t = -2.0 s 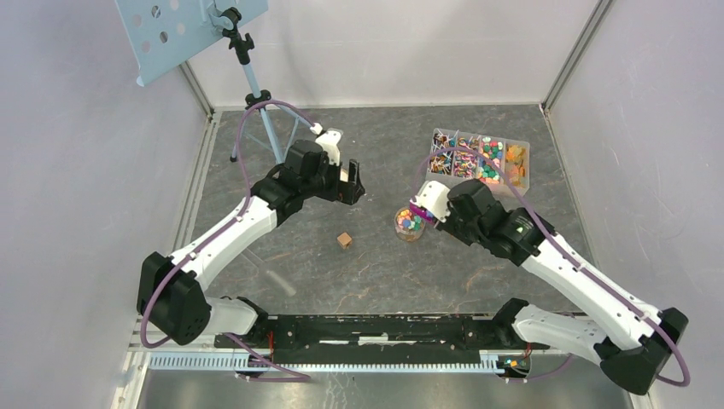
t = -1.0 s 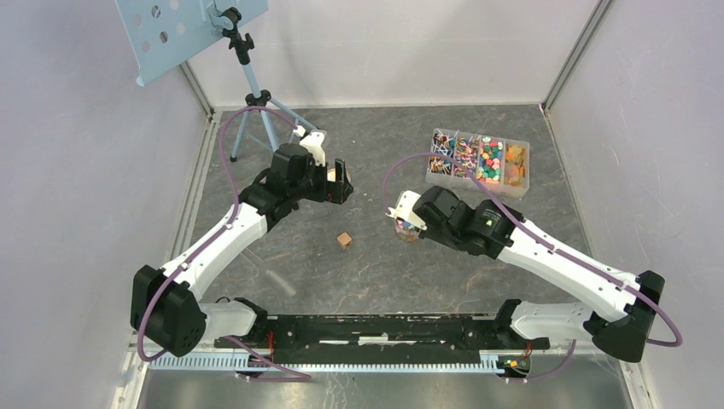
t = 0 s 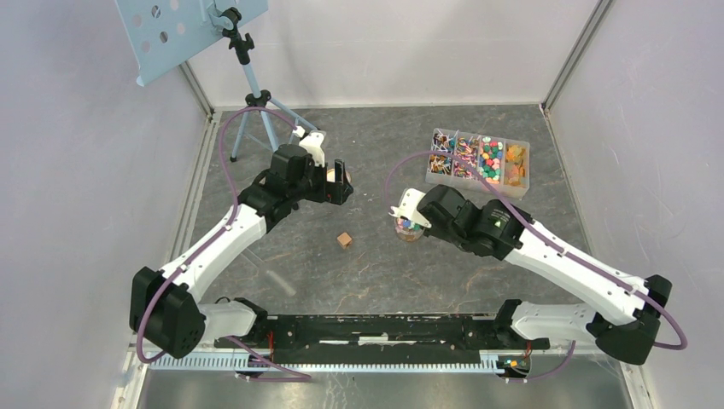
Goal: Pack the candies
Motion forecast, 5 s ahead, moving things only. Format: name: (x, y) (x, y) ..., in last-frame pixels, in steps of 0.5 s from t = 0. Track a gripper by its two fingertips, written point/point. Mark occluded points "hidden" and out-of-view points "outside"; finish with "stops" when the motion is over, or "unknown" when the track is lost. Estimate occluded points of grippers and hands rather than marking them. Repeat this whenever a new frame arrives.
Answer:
magenta plastic scoop: hidden hidden hidden (416, 192) (404, 164) (393, 160) stops
robot's left gripper: (324, 184)/(352, 189) (323, 184)/(351, 190) (323, 184)/(351, 189) (325, 174)/(353, 179) (315, 175)/(344, 179) (317, 182)/(345, 189) (327, 186)/(352, 195) (332, 175)/(353, 185) (336, 183)/(350, 192) (343, 186)/(348, 190) (349, 192)/(349, 192)
robot's right gripper: (454, 225)/(457, 217) (458, 229)/(461, 221) (455, 220)/(458, 212) (440, 212)/(444, 205) (422, 182)/(428, 177) (401, 166)/(407, 162) (402, 171)/(408, 167) (407, 159)/(433, 143) (427, 170)/(458, 152) (434, 172)/(467, 156) (442, 175)/(476, 160)

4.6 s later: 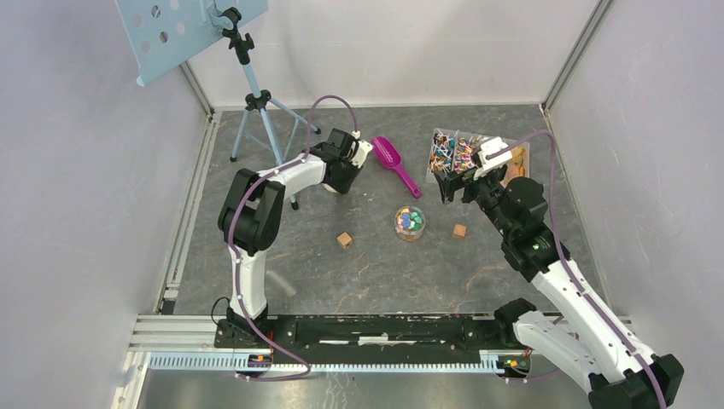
gold jar lid: (338, 179) (347, 176) (359, 173) (395, 175) (405, 177) (405, 182) (406, 186) (406, 190) (407, 191) (413, 193) (411, 201)
robot's left gripper: (344, 189)/(348, 191) (351, 193)/(351, 193) (369, 172)/(369, 172) (394, 168)/(394, 168) (399, 170)/(399, 170) (404, 178)/(404, 178) (404, 181)/(404, 181) (404, 182)/(404, 182) (405, 185)/(403, 181) (379, 163)/(395, 161) (306, 178)/(336, 179)
robot's right gripper: (437, 171)/(470, 155) (441, 178)/(475, 164) (424, 204)/(452, 183) (411, 212)/(434, 181) (405, 206)/(427, 175) (402, 203)/(424, 170) (400, 205)/(419, 171) (397, 205)/(416, 171) (398, 205)/(415, 174) (405, 205)/(424, 179) (413, 196)/(436, 179)

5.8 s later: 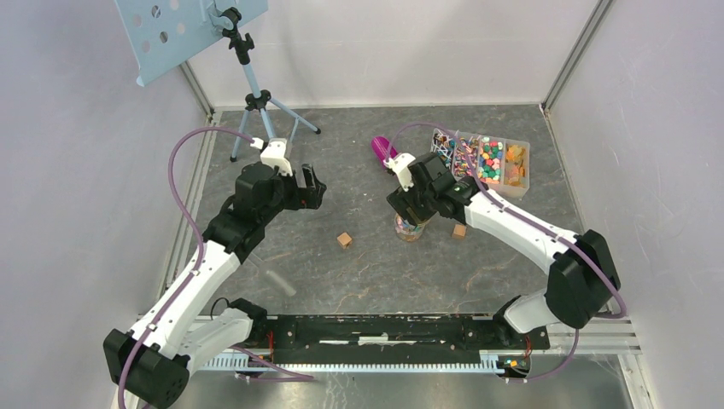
robot's left gripper: (293, 183)/(323, 185) (293, 183)/(323, 185) (293, 183)/(323, 186) (292, 183)/(323, 186) (306, 185)/(333, 189) (350, 198)/(368, 200) (381, 214)/(394, 215) (389, 221)/(400, 222) (394, 220)/(399, 220) stops
robot's right gripper: (406, 218)/(427, 199) (402, 224)/(422, 204) (401, 226)/(421, 206) (401, 226)/(423, 205) (395, 215)/(418, 193) (418, 213)/(430, 206) (424, 211)/(431, 208) (423, 219)/(430, 216) stops

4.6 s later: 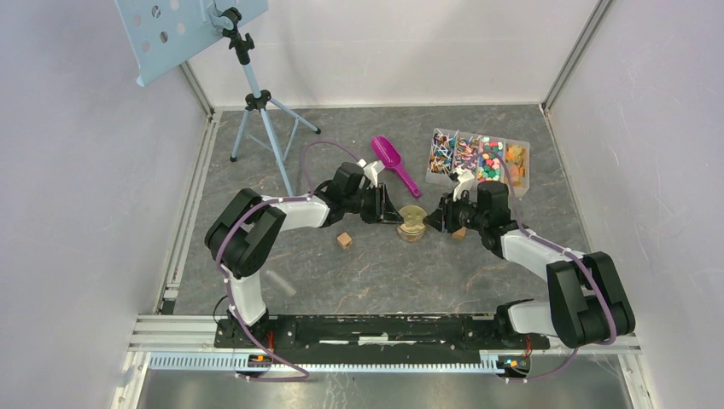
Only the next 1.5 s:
robot's left gripper: (396, 222)/(402, 221) (396, 220)/(402, 220) (385, 174)/(405, 175) (343, 156)/(371, 165)
robot's right gripper: (425, 220)/(429, 217) (425, 219)/(431, 217) (432, 190)/(458, 178) (468, 171)/(504, 162)

